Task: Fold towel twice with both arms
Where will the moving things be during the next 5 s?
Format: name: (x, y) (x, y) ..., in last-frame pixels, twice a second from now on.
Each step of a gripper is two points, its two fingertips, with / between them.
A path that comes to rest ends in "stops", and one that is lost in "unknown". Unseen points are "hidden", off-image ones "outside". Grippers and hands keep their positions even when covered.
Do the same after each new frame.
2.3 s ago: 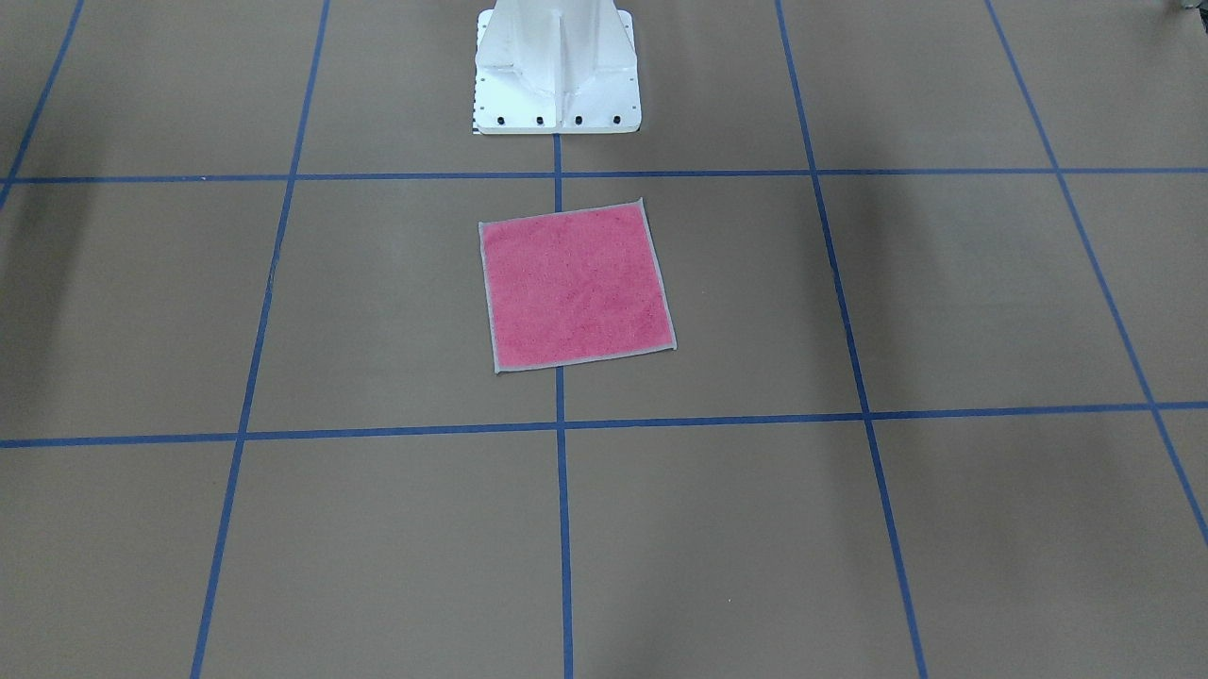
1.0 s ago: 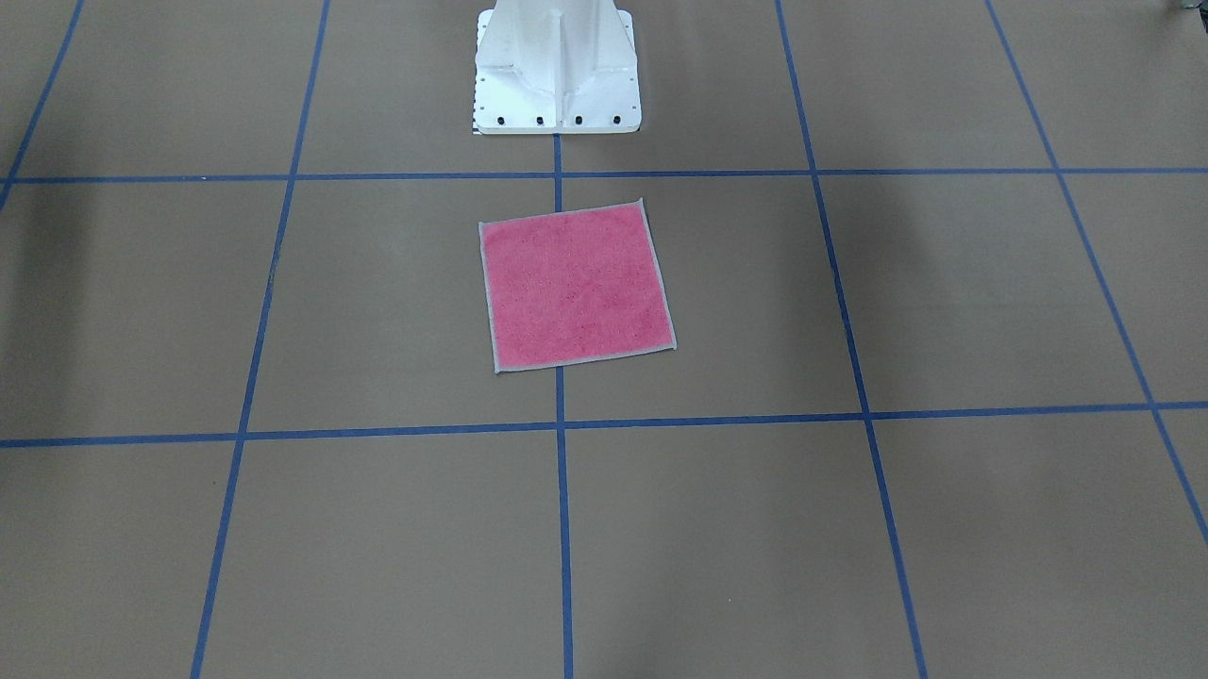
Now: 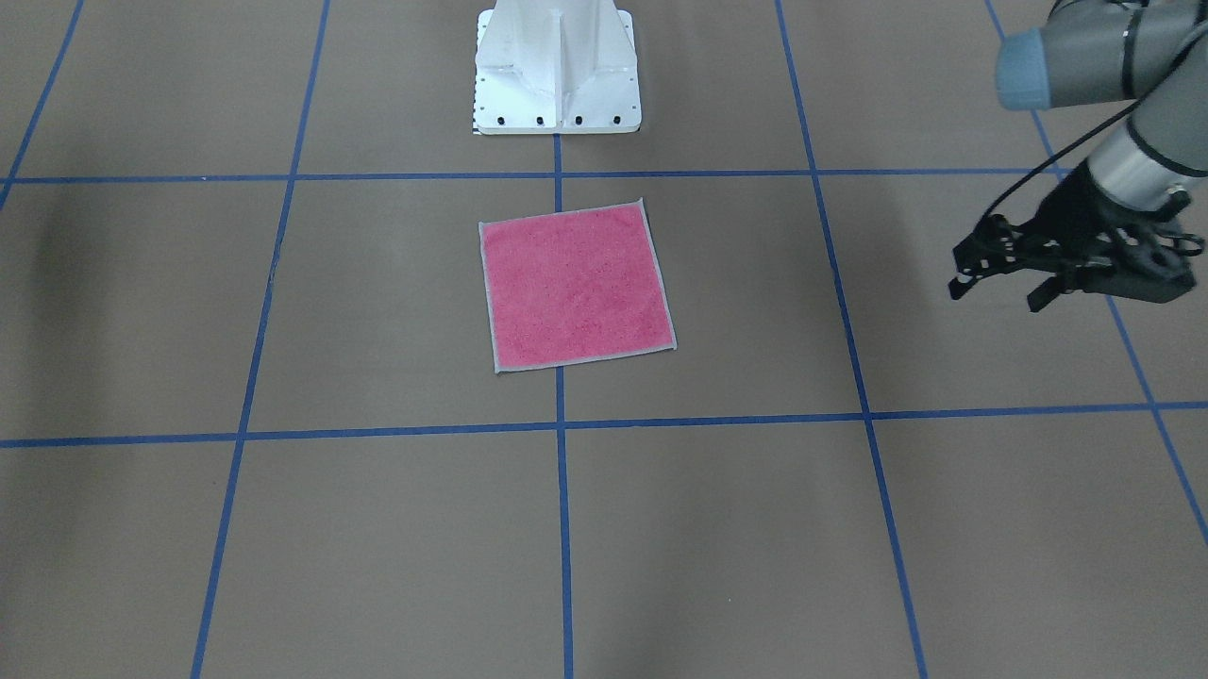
robot's left gripper: (981, 300)/(912, 291) (776, 235)/(721, 242) (693, 199)/(642, 204) (654, 201)/(604, 206) (651, 210)/(604, 216) (650, 212)/(607, 219) (639, 212)/(603, 217) (618, 214)/(615, 215) (609, 212)/(608, 212) (609, 227)/(608, 227) (619, 238)/(619, 238)
robot's right gripper: outside outside (106, 321)/(40, 339) (170, 311)/(109, 331) (178, 310)/(117, 330) (180, 309)/(119, 329) (181, 308)/(120, 329) (182, 309)/(121, 328) (264, 298)/(207, 313) (384, 285)/(329, 295) (436, 272)/(382, 279)

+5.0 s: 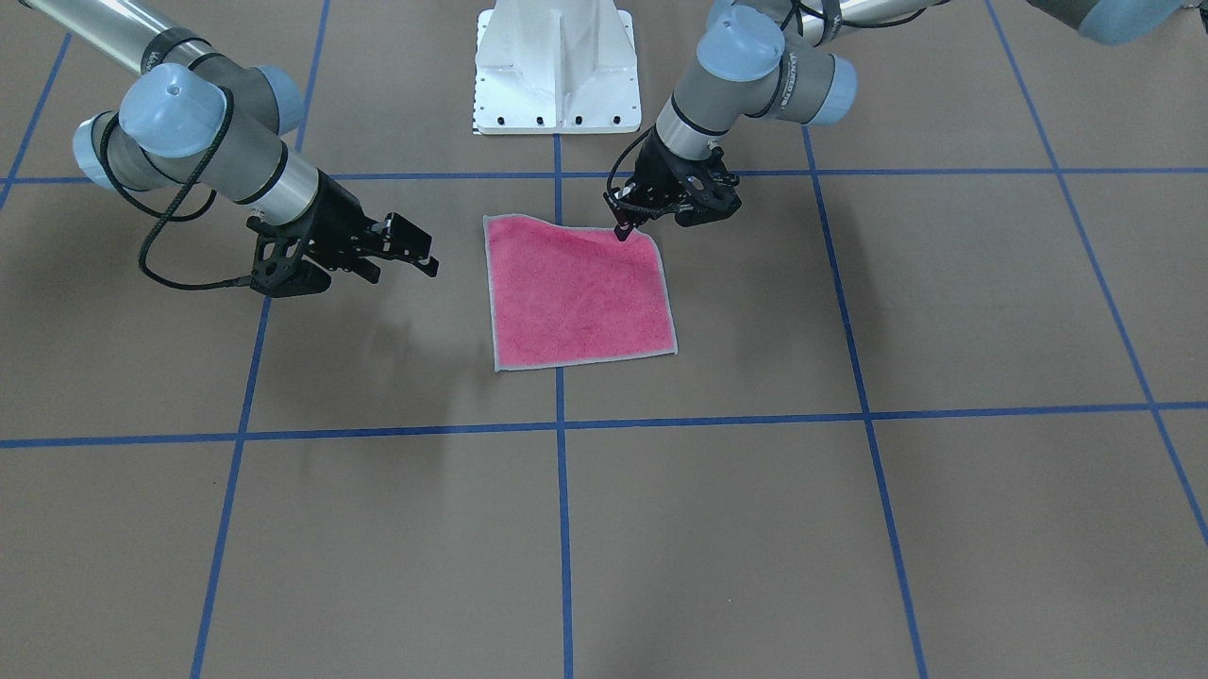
robot's left gripper: (619, 238)/(619, 238) (619, 239)/(619, 239) (619, 238)/(619, 239) (620, 239)/(619, 239) (620, 239)/(620, 239) (620, 239)/(620, 239) (621, 239)/(620, 239) (622, 239)/(621, 239) (627, 243)/(627, 243) (636, 255)/(636, 255) (640, 275)/(640, 275)
robot's right gripper: (433, 273)/(380, 280) (470, 253)/(420, 257) (503, 230)/(455, 229) (515, 223)/(469, 221) (518, 220)/(474, 219) (515, 222)/(482, 220) (509, 222)/(494, 221) (504, 218)/(504, 218) (510, 224)/(509, 224) (507, 250)/(507, 250) (514, 287)/(513, 287)

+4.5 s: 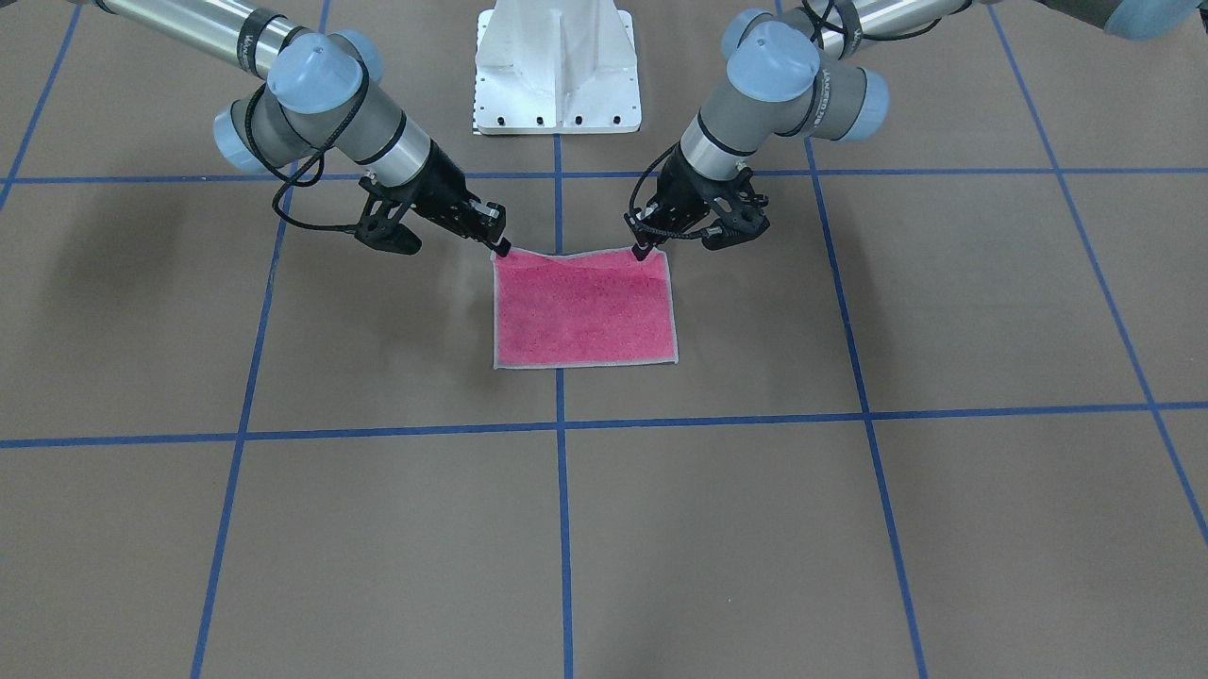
robot's left gripper: (637, 257)/(637, 257) (640, 277)/(640, 277) (639, 293)/(638, 293) (645, 303)/(645, 303) (653, 314)/(652, 314) (654, 317)/(654, 318) (656, 319)/(655, 319) (655, 320)/(655, 320) (652, 321)/(652, 321) (669, 314)/(633, 329) (681, 317)/(634, 338)
robot's right gripper: (507, 253)/(507, 253) (514, 290)/(514, 290) (512, 310)/(511, 310) (515, 322)/(514, 322) (512, 327)/(512, 327) (512, 331)/(512, 330) (520, 339)/(520, 339) (516, 341)/(516, 341) (517, 340)/(517, 340) (531, 339)/(511, 334) (540, 336)/(494, 325)

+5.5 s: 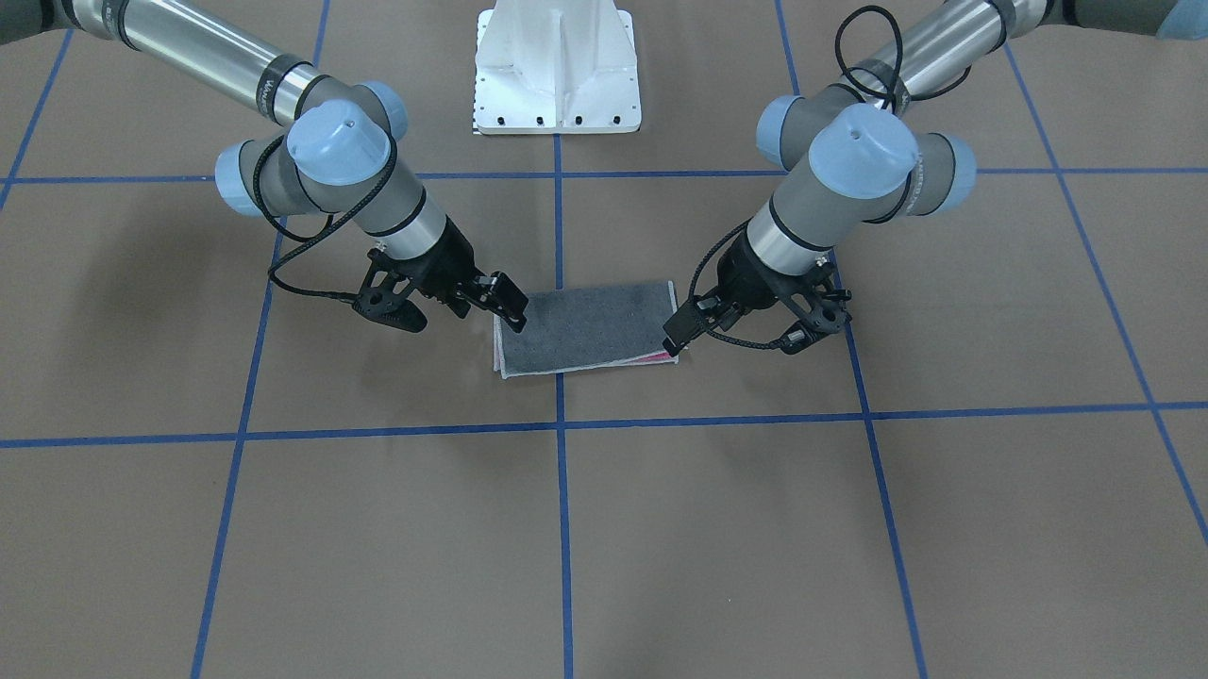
pink and grey towel: (589, 328) (589, 328) (589, 328) (589, 328) (589, 327) (589, 327) (594, 320) (609, 300) (624, 280) (636, 264) (636, 264)
robot's left gripper: (717, 328)/(669, 351) (732, 332)/(683, 355) (736, 334)/(688, 356) (739, 335)/(690, 358) (739, 335)/(690, 358) (740, 336)/(692, 359) (745, 338)/(697, 362) (756, 341)/(709, 365) (778, 344)/(731, 368) (789, 346)/(743, 371) (795, 346)/(749, 370)
robot's right gripper: (521, 329)/(470, 316) (528, 312)/(474, 304) (530, 308)/(478, 301) (523, 312)/(486, 307) (520, 314)/(488, 309) (504, 313)/(503, 313) (516, 297)/(516, 297) (563, 239)/(562, 239) (622, 198)/(622, 198) (659, 191)/(638, 195) (673, 188)/(616, 197)

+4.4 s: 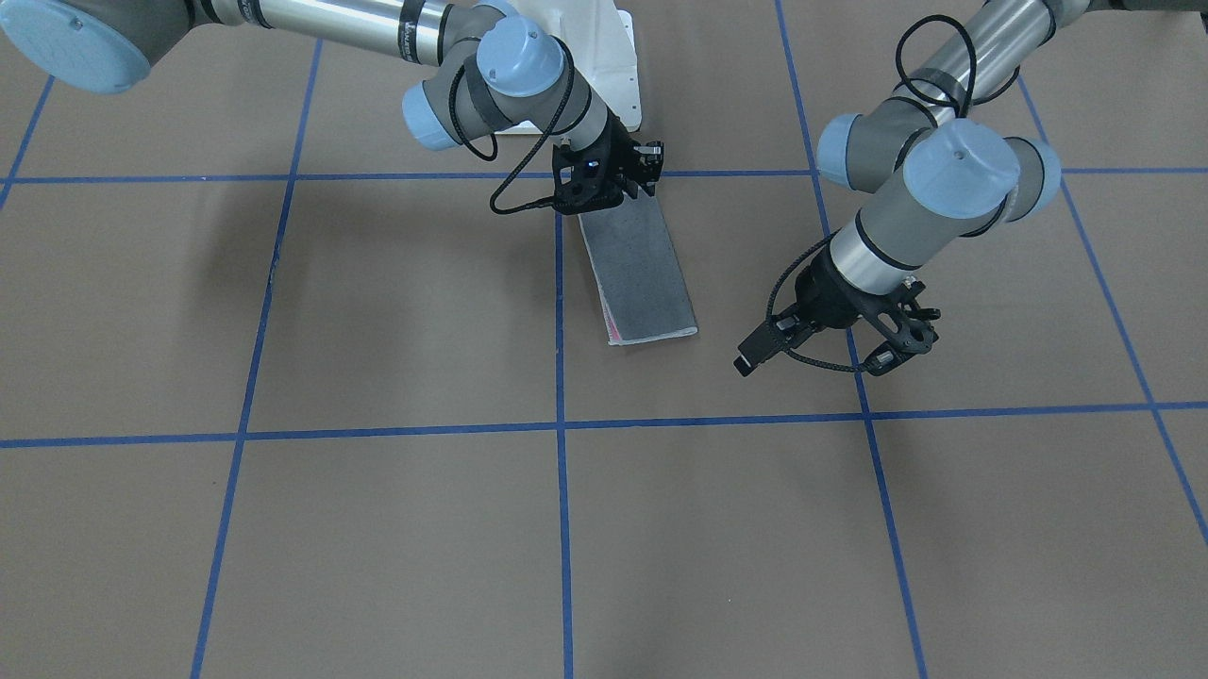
pink and grey towel: (636, 264) (636, 264) (636, 264) (636, 264) (636, 264) (636, 264) (636, 264) (636, 264) (639, 272) (643, 285) (647, 299)
robot's left gripper: (787, 346)/(741, 370) (794, 348)/(748, 371) (804, 328)/(759, 351) (763, 247)/(724, 268) (692, 194)/(654, 211) (672, 178)/(635, 194) (661, 182)/(628, 196) (649, 187)/(625, 197) (636, 192)/(635, 192) (629, 186)/(628, 186) (640, 227)/(639, 227)
robot's right gripper: (654, 193)/(639, 195) (676, 184)/(623, 193) (603, 237)/(545, 242) (486, 301)/(426, 310) (450, 322)/(390, 332) stops

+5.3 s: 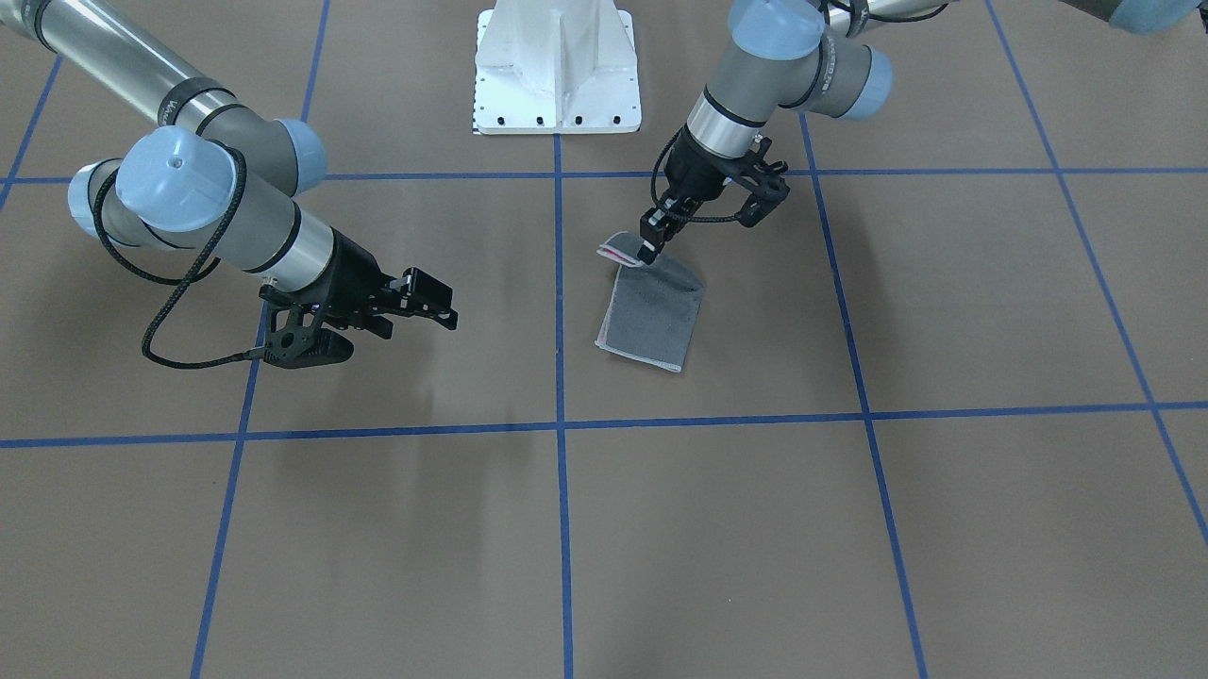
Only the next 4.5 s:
pink and grey towel: (649, 306) (649, 327) (648, 345) (644, 355) stops
robot's left gripper: (645, 259)/(644, 259) (648, 301)/(647, 301) (644, 312)/(643, 313) (627, 340)/(626, 341) (653, 387)/(652, 387) (648, 404)/(647, 405) (653, 411)/(653, 412) (643, 406)/(643, 406) (623, 391)/(623, 391) (633, 387)/(620, 400)

